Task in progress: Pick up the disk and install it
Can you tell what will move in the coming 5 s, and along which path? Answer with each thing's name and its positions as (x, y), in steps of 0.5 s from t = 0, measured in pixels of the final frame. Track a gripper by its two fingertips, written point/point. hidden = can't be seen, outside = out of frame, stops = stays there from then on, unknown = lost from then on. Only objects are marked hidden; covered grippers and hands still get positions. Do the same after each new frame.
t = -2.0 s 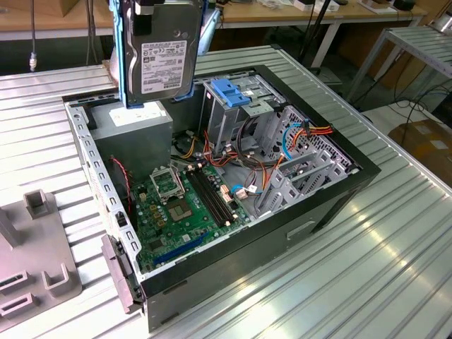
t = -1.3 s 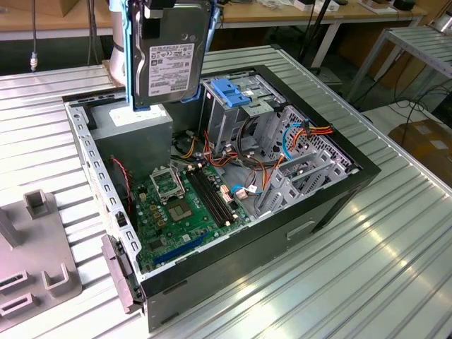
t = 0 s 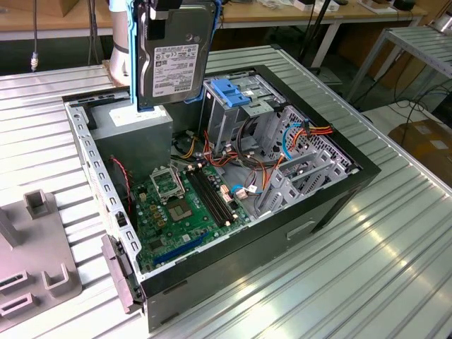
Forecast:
hard disk in blue caddy: (174, 54) (175, 55) (178, 56) (182, 58) (186, 60) (191, 61) (196, 63) (201, 64) (204, 64) (207, 65) (209, 65)
gripper: (146, 27)/(155, 38) (147, 27)/(156, 39) (148, 29)/(158, 41) (151, 32)/(160, 44) (161, 36)/(170, 48) (164, 36)/(174, 49) (170, 37)/(180, 49) (175, 38)/(185, 50) (178, 39)/(188, 51) (181, 39)/(191, 51) (182, 39)/(192, 52)

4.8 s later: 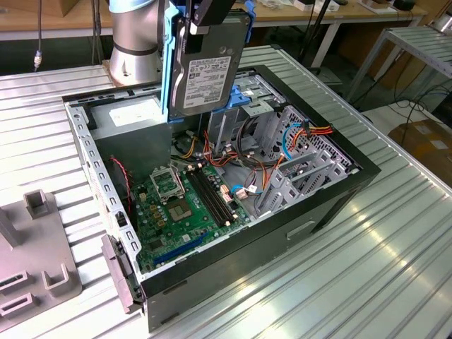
hard disk in blue caddy: (208, 65) (210, 66) (211, 67) (212, 68) (213, 69) (220, 72) (226, 75) (232, 78) (239, 81) (246, 85) (253, 89)
gripper: (182, 39)/(192, 52) (182, 39)/(192, 52) (182, 40)/(193, 52) (184, 41)/(195, 54) (187, 44)/(198, 57) (190, 47)/(201, 60) (197, 48)/(208, 60) (208, 49)/(220, 62) (215, 54)/(227, 67) (225, 61)/(237, 74) (231, 65)/(244, 79)

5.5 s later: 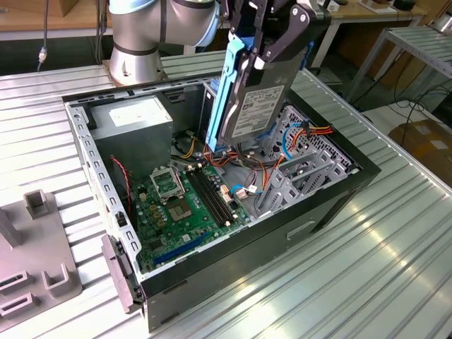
hard disk in blue caddy: (260, 94) (269, 96) (281, 100) (295, 104) (306, 107) (315, 107) (320, 106) (323, 106) stops
gripper: (238, 69)/(251, 83) (249, 73)/(263, 87) (265, 74)/(278, 88) (279, 81)/(294, 96) (290, 85)/(304, 99) (300, 85)/(314, 99) (306, 84)/(321, 98) stops

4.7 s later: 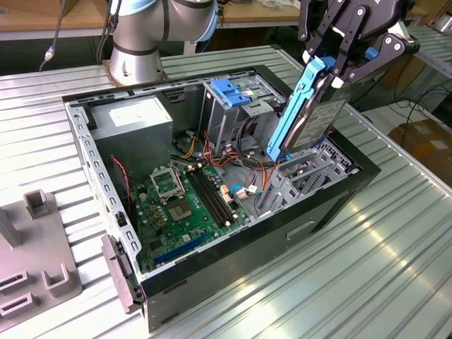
hard disk in blue caddy: (323, 106) (328, 106) (332, 108) (334, 112) (334, 117) (332, 122) (331, 124) (331, 125) (330, 126) (329, 128) (328, 130)
gripper: (308, 84)/(322, 98) (312, 84)/(327, 97) (318, 86)/(332, 99) (321, 90)/(335, 103) (322, 96)/(336, 109) (323, 102)/(337, 115) (322, 104)/(336, 116) (322, 105)/(335, 117) (321, 105)/(335, 118) (320, 107)/(334, 119) (319, 109)/(332, 122)

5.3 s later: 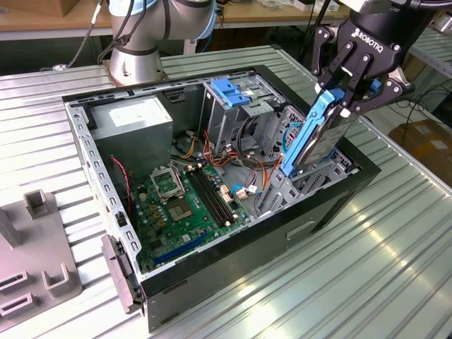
hard disk in blue caddy: (327, 131) (325, 133) (323, 136) (321, 140) (318, 144) (315, 148) (314, 151) (312, 153) (311, 155) (310, 157) (308, 159)
gripper: (318, 110)/(331, 123) (317, 113)/(330, 126) (316, 116)/(328, 128) (313, 120)/(326, 132) (310, 126)/(322, 138) (307, 130)/(319, 142) (305, 135)/(316, 147) (303, 138)/(314, 150) stops

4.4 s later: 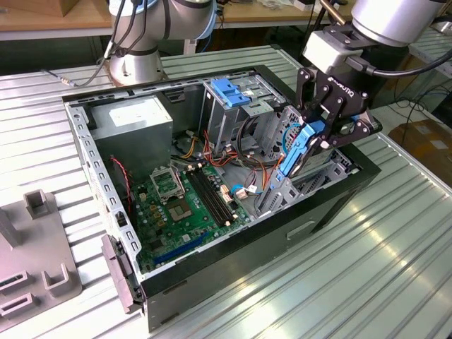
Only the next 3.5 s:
hard disk in blue caddy: (310, 156) (308, 159) (307, 161) (305, 164) (303, 167) (299, 172) (296, 177) (292, 183)
gripper: (303, 138)/(314, 151) (303, 138)/(314, 151) (302, 141)/(313, 153) (299, 146)/(309, 158) (297, 150)/(307, 162) stops

